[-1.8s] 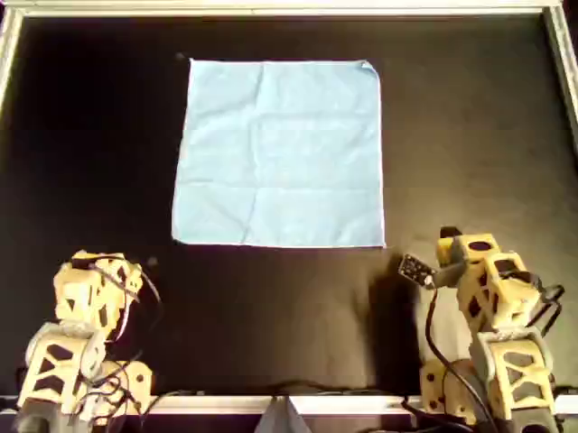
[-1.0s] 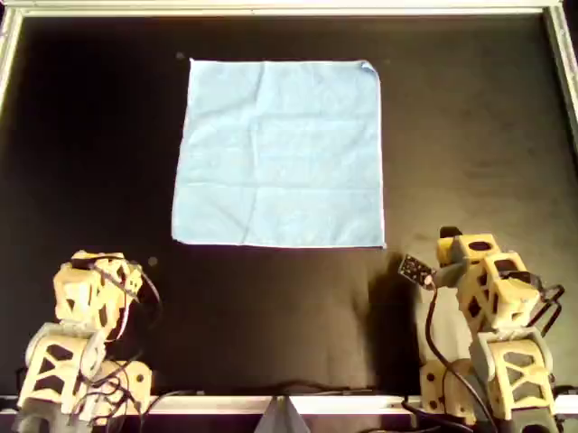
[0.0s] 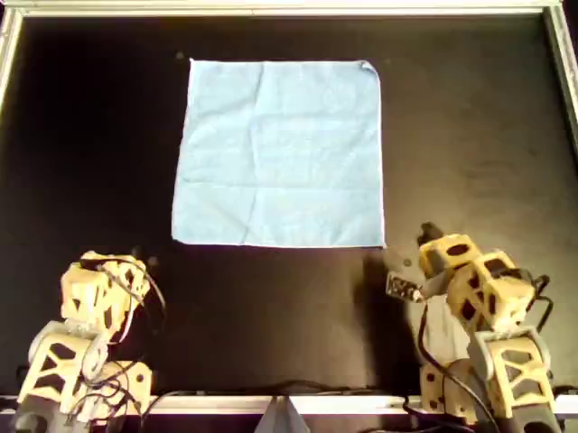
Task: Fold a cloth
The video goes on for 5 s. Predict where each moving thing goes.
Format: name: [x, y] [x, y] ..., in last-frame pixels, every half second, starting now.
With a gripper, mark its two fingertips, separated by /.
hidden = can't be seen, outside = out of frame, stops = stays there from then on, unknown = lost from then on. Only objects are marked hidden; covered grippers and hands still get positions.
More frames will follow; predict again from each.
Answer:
light blue cloth: [281, 156] [281, 156] [281, 156] [281, 156] [281, 156] [281, 156] [281, 157] [280, 160] [279, 162] [280, 151] [282, 137]
left gripper: [136, 250]/[142, 259] [147, 243]/[157, 253] [158, 236]/[171, 247] [168, 230]/[184, 241] [171, 227]/[186, 239] [173, 225]/[189, 236] [182, 230]/[186, 234] [178, 233]/[183, 237] [175, 228]/[179, 232] [191, 188]/[196, 192] [190, 142]/[195, 146]
right gripper: [426, 225]/[421, 240] [409, 227]/[406, 243] [393, 229]/[392, 246] [378, 230]/[379, 248] [371, 227]/[375, 245] [364, 224]/[371, 243] [371, 232]/[372, 239] [375, 235]/[375, 242] [376, 228]/[376, 235] [365, 186]/[365, 193] [363, 144]/[363, 151]

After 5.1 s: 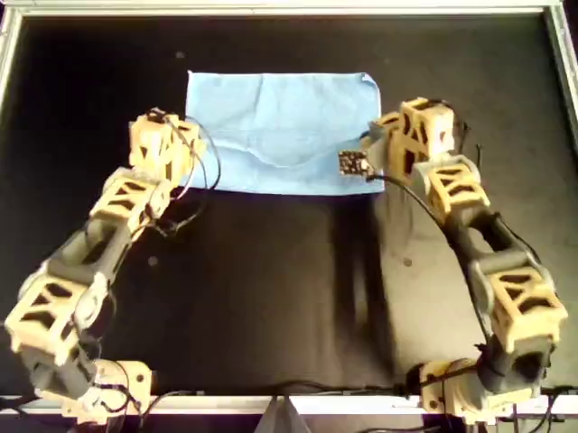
light blue cloth: [282, 134] [282, 129] [282, 124] stops
left gripper: [189, 133]/[193, 136] [184, 115]/[189, 118] [182, 101]/[187, 105] [184, 96]/[189, 99] [181, 94]/[189, 99] [172, 99]/[187, 106] [161, 133]/[175, 142] [150, 174]/[161, 185] [139, 215]/[146, 228] [137, 220]/[148, 234] [138, 217]/[154, 230]
right gripper: [363, 135]/[363, 143] [359, 112]/[360, 119] [359, 95]/[360, 103] [364, 90]/[365, 98] [370, 85]/[370, 94] [375, 78]/[373, 92] [396, 109]/[392, 125] [419, 149]/[415, 166] [443, 189]/[437, 208] [426, 204]/[423, 223] [398, 213]/[399, 230]

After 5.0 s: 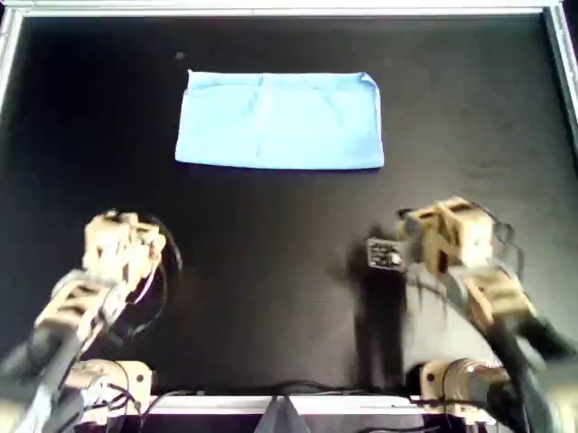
light blue cloth: [281, 121] [281, 121] [281, 121] [281, 121] [281, 121] [281, 121] [281, 121] [281, 122] [281, 122] [280, 127] [279, 153]
left gripper: [138, 217]/[154, 230] [156, 182]/[170, 193] [169, 158]/[183, 169] [172, 152]/[186, 164] [172, 152]/[186, 164] [172, 153]/[186, 164] [176, 153]/[186, 162] [180, 154]/[187, 160] [182, 154]/[187, 158] [180, 160]/[184, 163] [175, 187]/[180, 190]
right gripper: [398, 213]/[399, 230] [384, 187]/[383, 202] [373, 166]/[371, 181] [370, 158]/[369, 173] [374, 156]/[372, 171] [371, 151]/[370, 166] [372, 152]/[371, 164] [372, 153]/[372, 162] [372, 153]/[372, 161] [373, 156]/[373, 164] [381, 175]/[381, 182]

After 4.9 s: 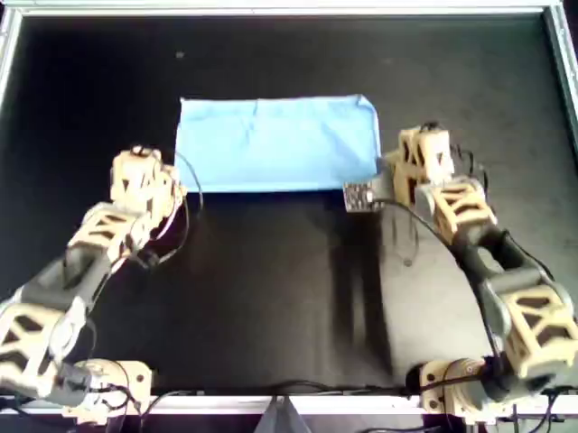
light blue cloth: [276, 146] [290, 180] [288, 193] [286, 206] stops
left gripper: [172, 179]/[177, 182] [185, 218]/[190, 222] [178, 229]/[188, 235] [172, 239]/[186, 249] [163, 236]/[177, 250] [160, 232]/[165, 248] [122, 221]/[128, 237] [118, 226]/[123, 240] [119, 228]/[124, 242] stops
right gripper: [378, 169]/[378, 176] [394, 200]/[394, 207] [391, 214]/[390, 224] [387, 227]/[387, 240] [393, 242]/[395, 257] [409, 242]/[404, 260] [429, 227]/[425, 243] [421, 230]/[417, 246] [405, 250]/[403, 267] [392, 247]/[392, 265] [381, 237]/[383, 253]

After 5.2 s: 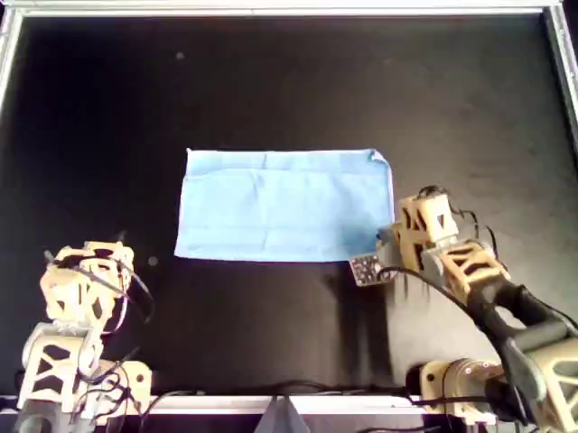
light blue cloth: [287, 207] [288, 207] [276, 202] [251, 201] [237, 202] [232, 201] stops
right gripper: [377, 234]/[380, 248] [380, 237]/[381, 245] [356, 203]/[358, 210] [275, 211]/[277, 218] [216, 219]/[219, 226] [193, 229]/[196, 237] [184, 226]/[191, 239] [201, 198]/[208, 218] [278, 143]/[278, 163] [398, 117]/[390, 140] [496, 204]/[486, 226]

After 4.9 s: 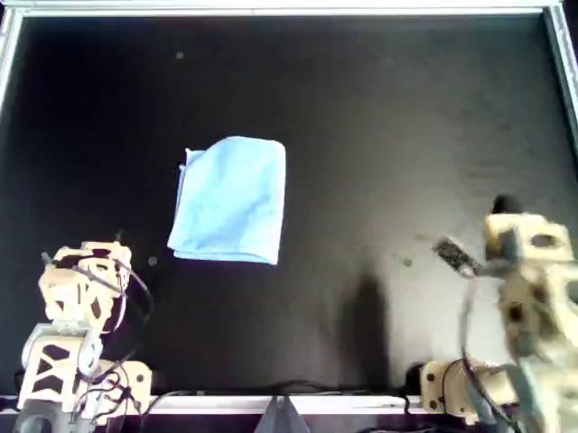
left gripper: [119, 233]/[124, 246] [122, 241]/[126, 250] [123, 246]/[126, 251] [124, 247]/[126, 252] [124, 247]/[126, 252] [124, 247]/[126, 252] [124, 247]/[126, 252] [124, 247]/[126, 252] [122, 253]/[126, 257] [117, 277]/[122, 281] [116, 282]/[121, 286]
right gripper: [502, 197]/[492, 221] [471, 232]/[460, 244] [471, 240]/[462, 249] [465, 252]/[459, 258] [462, 254]/[456, 260] [478, 231]/[468, 241] [485, 223]/[473, 235] [487, 221]/[475, 234] [483, 227]/[473, 239] [469, 255]/[462, 262] [467, 263]/[461, 269]

